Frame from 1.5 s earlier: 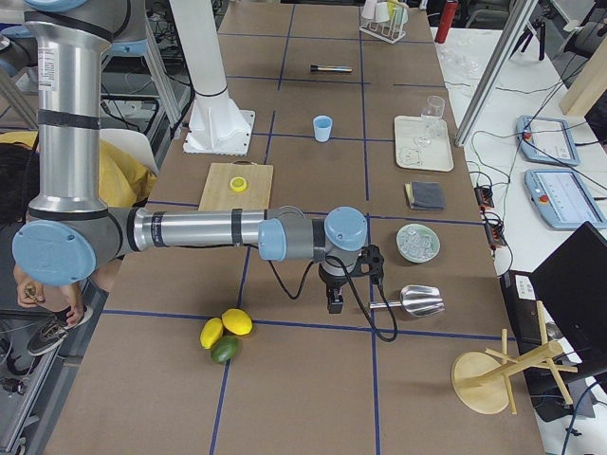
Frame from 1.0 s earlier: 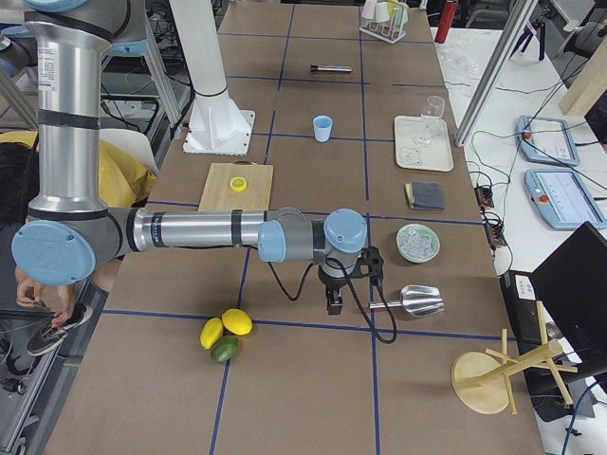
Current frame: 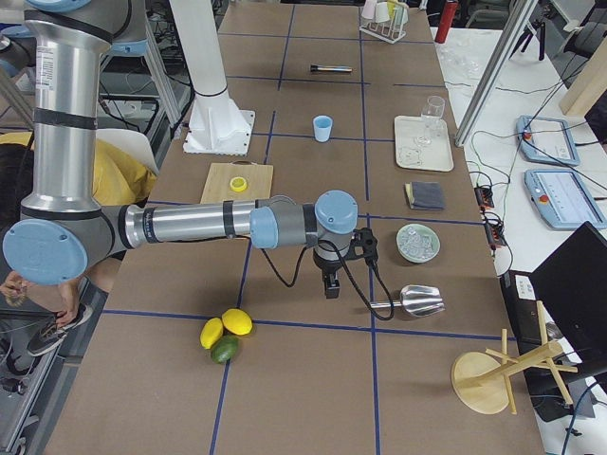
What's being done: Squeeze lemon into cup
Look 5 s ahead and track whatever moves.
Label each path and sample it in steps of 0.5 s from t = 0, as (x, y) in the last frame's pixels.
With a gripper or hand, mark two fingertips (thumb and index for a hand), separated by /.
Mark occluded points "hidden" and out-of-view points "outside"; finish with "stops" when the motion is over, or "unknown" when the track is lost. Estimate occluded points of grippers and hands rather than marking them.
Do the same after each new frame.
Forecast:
hand on the left: (23, 294)/(16, 298) (21, 296)/(14, 302) (19, 297)/(12, 305) (29, 291)/(23, 298) (32, 285)/(26, 292) (23, 282)/(17, 288) (19, 280)/(12, 286) (41, 286)/(36, 292) (58, 290)/(55, 297) (55, 289)/(53, 298) (48, 288)/(45, 297)
hand on the right: (59, 315)/(58, 325) (58, 316)/(56, 326) (57, 317)/(54, 326) (62, 315)/(60, 325) (65, 314)/(64, 324) (65, 313)/(64, 324) (65, 308)/(63, 318) (59, 275)/(52, 282) (55, 248)/(44, 253) (58, 247)/(48, 253) (58, 250)/(49, 258)
robot's right gripper: (322, 258)/(327, 289) (312, 228)/(315, 256) (291, 189)/(289, 213) (263, 172)/(258, 193) (245, 167)/(238, 186) (241, 171)/(234, 189) (244, 172)/(237, 190) (244, 175)/(237, 193) stops

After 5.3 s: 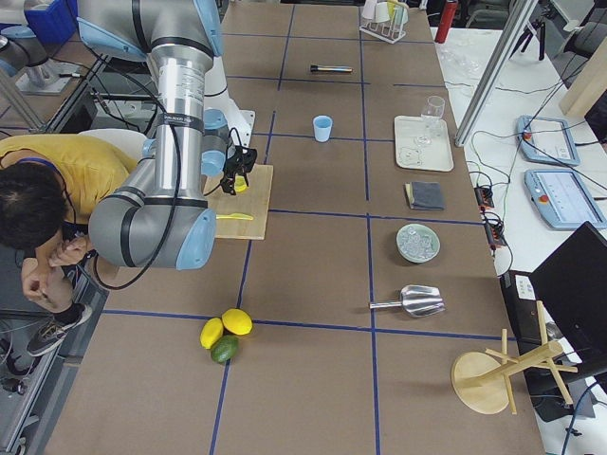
yellow lemon slice: (240, 183) (240, 183) (241, 183) (241, 182) (242, 180) (248, 173) (255, 164) (263, 156) (282, 137) (304, 116) (317, 112)
hand on the right: (59, 252)/(50, 261) (52, 277)/(45, 286) (45, 300)/(40, 310) (46, 291)/(40, 302) (48, 282)/(41, 293) (50, 283)/(43, 294) (53, 286)/(45, 296) (55, 289)/(48, 298) (55, 292)/(48, 301) (54, 295)/(47, 304) (54, 297)/(47, 306)
robot's right gripper: (241, 177)/(234, 194) (241, 179)/(236, 192) (242, 178)/(237, 190) (242, 178)/(238, 187) (242, 176)/(238, 186) (241, 174)/(237, 183) (245, 165)/(241, 175) (259, 151)/(255, 161) (285, 128)/(280, 138) (306, 108)/(301, 117) (321, 101)/(317, 109)

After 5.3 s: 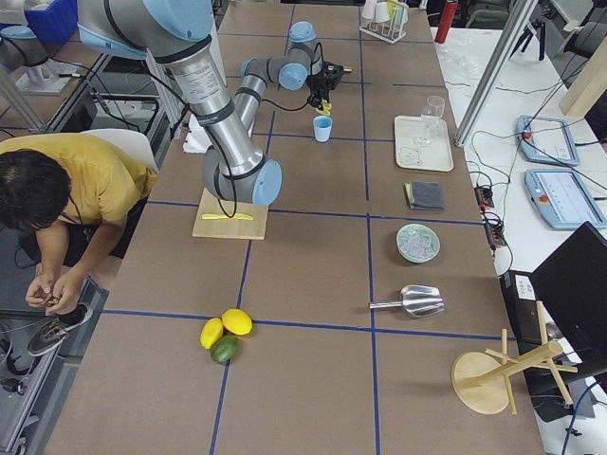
robot's left gripper: outside outside outside outside outside (347, 27)/(344, 35) (345, 58)/(345, 66) (342, 64)/(342, 72) (341, 67)/(342, 73) (345, 69)/(345, 73) (349, 62)/(349, 65)
robot's right gripper: (326, 101)/(321, 110) (329, 106)/(324, 115) (325, 110)/(319, 121) (325, 108)/(317, 122) (318, 111)/(310, 129) (317, 134)/(311, 154) (318, 157)/(313, 178) (318, 162)/(313, 184) stops

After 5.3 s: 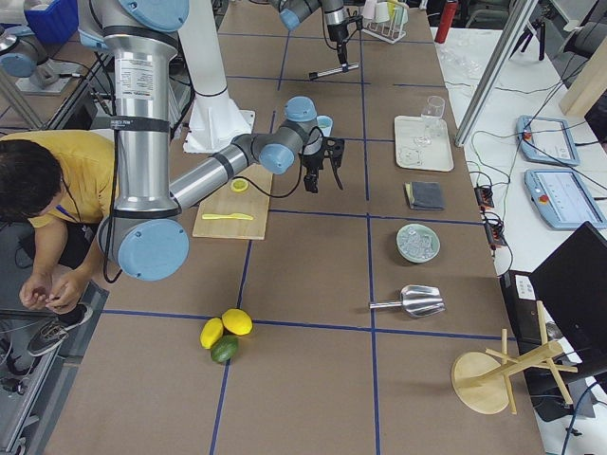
metal muddler with black tip: (334, 71) (337, 76) (339, 81) (335, 88) (332, 95) (329, 102) (326, 109) (324, 106) (324, 95) (328, 88) (331, 78)
hand on the left: (42, 297)/(35, 303) (66, 272)/(61, 279) (90, 248)/(85, 255) outside outside outside outside outside outside outside outside
robot's left gripper: (348, 68)/(348, 70) (352, 76)/(351, 78) (353, 73)/(351, 76) (346, 76)/(344, 79) (345, 85)/(343, 89) (339, 95)/(338, 99) (334, 100)/(333, 104) (334, 98)/(332, 102) (335, 84)/(333, 87) (341, 76)/(338, 80) (349, 74)/(345, 77)
robot's right gripper: (320, 170)/(315, 191) (320, 175)/(314, 196) (319, 177)/(313, 198) (319, 182)/(314, 204) (320, 189)/(315, 212) stops

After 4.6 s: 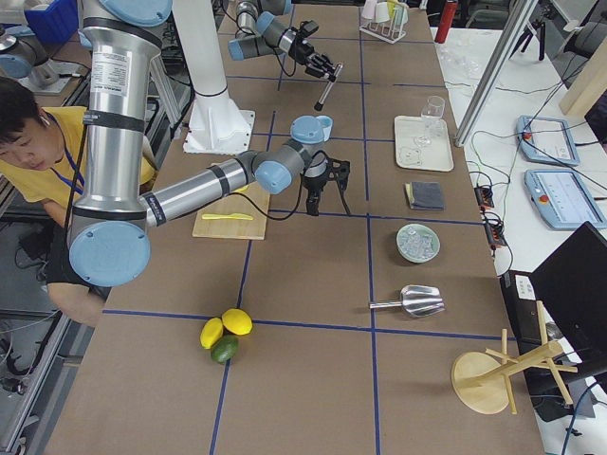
metal muddler with black tip: (329, 86) (332, 76) (334, 65) (323, 61) (325, 59) (327, 58) stops
robot's left gripper: (341, 77)/(338, 80) (350, 70)/(347, 73) (346, 63)/(343, 66) (334, 63)/(332, 66) (339, 59)/(338, 62) (341, 56)/(341, 59) (341, 57)/(340, 60) (341, 58)/(341, 61) (340, 60)/(340, 63) (341, 56)/(340, 64) (346, 35)/(343, 44)

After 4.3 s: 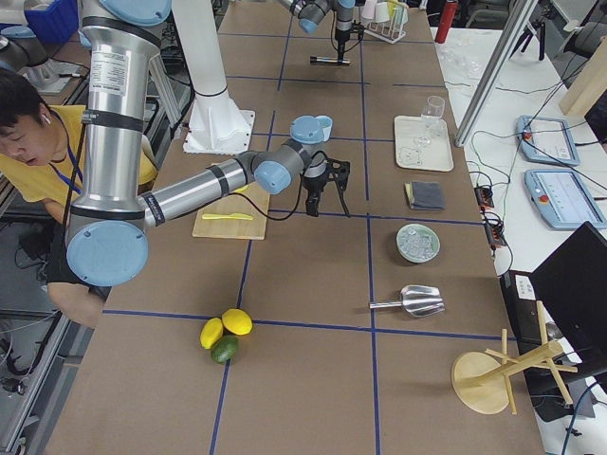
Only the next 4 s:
robot's left gripper: (341, 58)/(340, 64) (342, 46)/(340, 56) (348, 7)/(344, 15) outside outside outside outside stops
robot's right gripper: (320, 193)/(315, 215) (321, 195)/(316, 218) (331, 216)/(327, 243) (323, 263)/(324, 295) (312, 278)/(313, 311) (317, 279)/(318, 312) (312, 275)/(314, 308) (295, 295)/(296, 328) (294, 296)/(296, 329)

